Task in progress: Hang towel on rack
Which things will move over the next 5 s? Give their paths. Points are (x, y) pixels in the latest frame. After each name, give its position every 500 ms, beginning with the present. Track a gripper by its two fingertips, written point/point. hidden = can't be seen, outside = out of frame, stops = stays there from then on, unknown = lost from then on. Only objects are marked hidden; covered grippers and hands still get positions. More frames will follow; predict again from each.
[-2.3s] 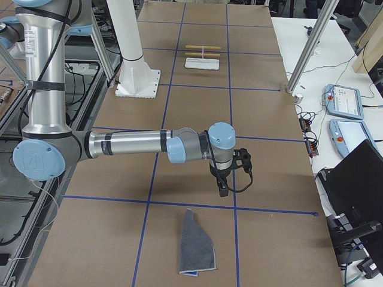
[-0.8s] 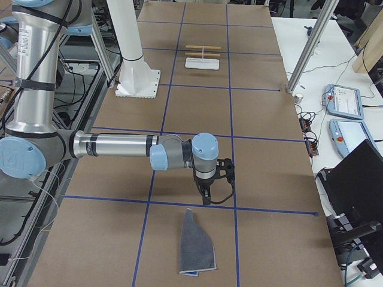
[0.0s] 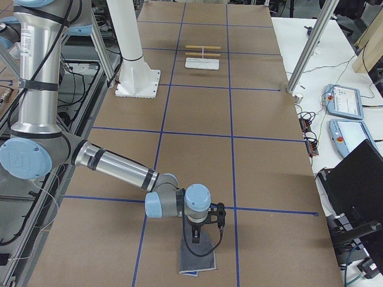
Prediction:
grey towel: (196, 246) (196, 246) (197, 246) (213, 214) (230, 182) (246, 139) (248, 101) (244, 83) (242, 75) (240, 67) (239, 62)
robot's left gripper: outside outside outside outside outside (226, 7)/(229, 9) (228, 18)/(235, 19) (227, 24)/(235, 25) (225, 34)/(235, 33) (225, 42)/(236, 39) (226, 45)/(238, 40)
robot's right gripper: (197, 215)/(196, 237) (198, 215)/(196, 231) (195, 216)/(192, 231) (196, 220)/(195, 222) (224, 181)/(224, 181) (245, 122)/(245, 123) (247, 86)/(247, 87) (240, 67)/(240, 68) (238, 57)/(237, 58) (236, 51)/(236, 52) (234, 48)/(234, 49)

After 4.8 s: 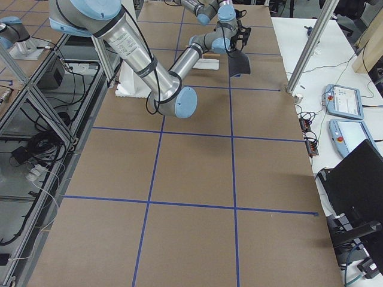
grey towel: (239, 62) (239, 61) (239, 60) (239, 60) (239, 60) (234, 58) (229, 56) (215, 54) (205, 52) (203, 50) (207, 51)
robot's left gripper: (226, 44)/(238, 40) (226, 45)/(238, 40) (227, 45)/(237, 41) (230, 45)/(234, 43) (232, 44)/(232, 44) (232, 43)/(232, 43) (230, 42)/(230, 42) (217, 43)/(217, 43) (207, 38)/(207, 37) (206, 37)/(207, 37) (213, 35)/(213, 35)
robot's right gripper: (235, 49)/(234, 50) (235, 47)/(235, 47) (236, 46)/(236, 46) (236, 46)/(236, 47) (236, 46)/(236, 47) (237, 44)/(235, 49) (234, 46)/(230, 61) (232, 62)/(229, 77) (234, 70)/(230, 85) (235, 77)/(231, 92) (236, 79)/(231, 94)

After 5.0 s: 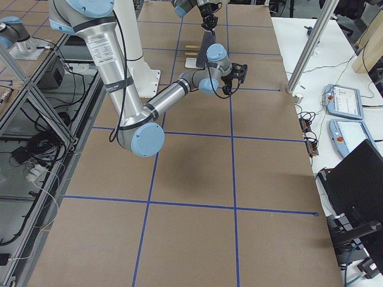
robot's left gripper: (213, 35)/(213, 35) (211, 35)/(212, 35) (209, 35)/(209, 35) (208, 35)/(210, 35) (210, 29)/(214, 29) (216, 12)/(217, 17) outside/(214, 3) outside outside/(207, 0) stops
robot's right gripper: (236, 79)/(231, 93) (235, 91)/(232, 106) (236, 100)/(232, 115) (235, 107)/(232, 122) (233, 119)/(232, 134) (231, 143)/(233, 160) (227, 175)/(231, 194) (225, 184)/(231, 204) (226, 183)/(231, 203) (228, 179)/(232, 200) (228, 178)/(233, 199)

